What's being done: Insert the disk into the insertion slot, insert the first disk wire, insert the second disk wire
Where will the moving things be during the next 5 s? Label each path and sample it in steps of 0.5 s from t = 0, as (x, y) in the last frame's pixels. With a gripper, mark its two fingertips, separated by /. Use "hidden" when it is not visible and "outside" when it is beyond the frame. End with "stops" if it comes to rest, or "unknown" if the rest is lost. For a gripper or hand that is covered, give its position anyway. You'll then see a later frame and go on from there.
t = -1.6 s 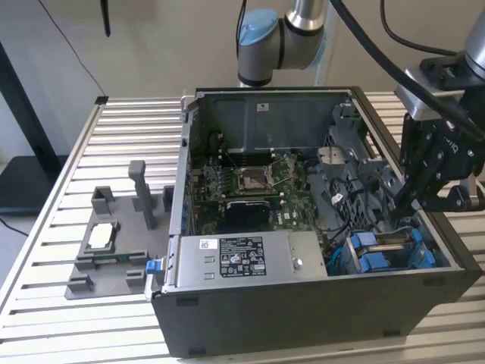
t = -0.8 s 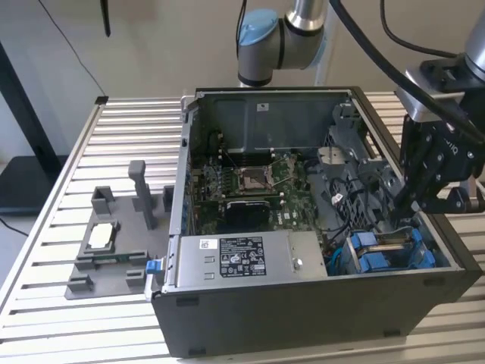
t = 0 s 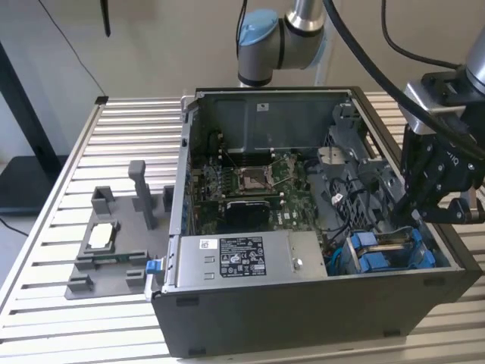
black two-finger gripper: (394, 228)/(392, 223) (394, 230)/(392, 225) (395, 232)/(392, 227) (395, 234)/(393, 229) (395, 235)/(393, 230) stops

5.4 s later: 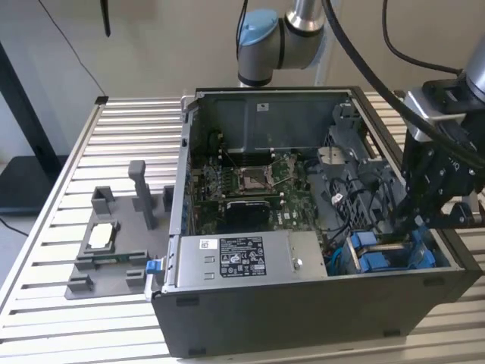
black two-finger gripper: (397, 233)/(395, 227) (399, 223)/(395, 209) (400, 213)/(394, 194) (397, 203)/(390, 186) (392, 194)/(384, 179) (390, 189)/(383, 174) (387, 187)/(379, 173) (383, 188)/(375, 175) (379, 190)/(371, 177) (376, 189)/(367, 176) (374, 187)/(365, 174)

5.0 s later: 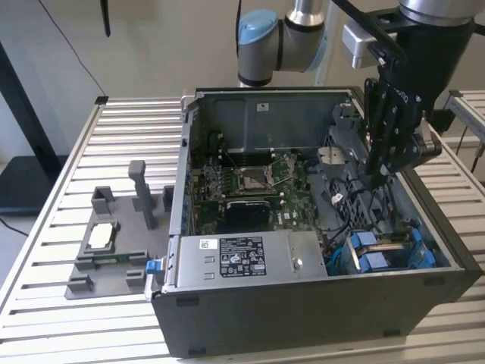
black two-finger gripper: (374, 187)/(365, 174) (374, 188)/(365, 174) (373, 188)/(365, 175) (373, 189)/(365, 176) (373, 190)/(366, 180) (372, 190)/(369, 185) (372, 192)/(370, 187) (374, 197)/(372, 191) (375, 202)/(373, 197) (377, 207)/(375, 202) (380, 212)/(378, 207)

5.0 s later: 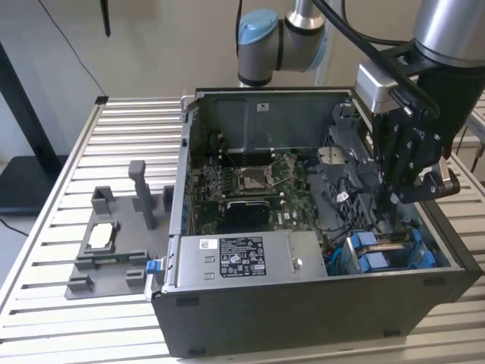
black disk wire with connector: (359, 194) (362, 196) (365, 197) (368, 198) (368, 199) stops
black two-finger gripper: (380, 212)/(378, 207) (386, 219)/(384, 214) (391, 225)/(388, 219) (394, 229)/(392, 224) (393, 231)/(391, 225) (392, 232)/(390, 227) (391, 234)/(389, 228) stops

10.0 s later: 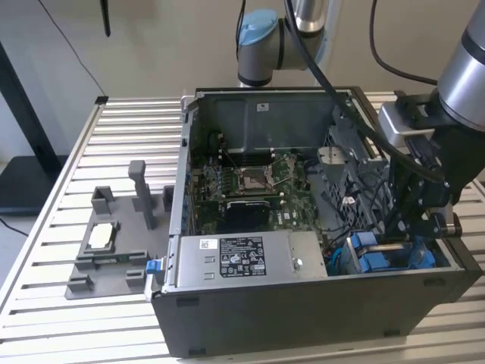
black two-finger gripper: (388, 238)/(386, 233) (388, 238)/(386, 233) (388, 239)/(386, 233) (389, 242)/(385, 230) (390, 244)/(384, 226) (391, 242)/(385, 224) (392, 239)/(386, 222) (390, 232)/(384, 215) (387, 224)/(381, 208) (384, 216)/(378, 200) (381, 208)/(376, 193)

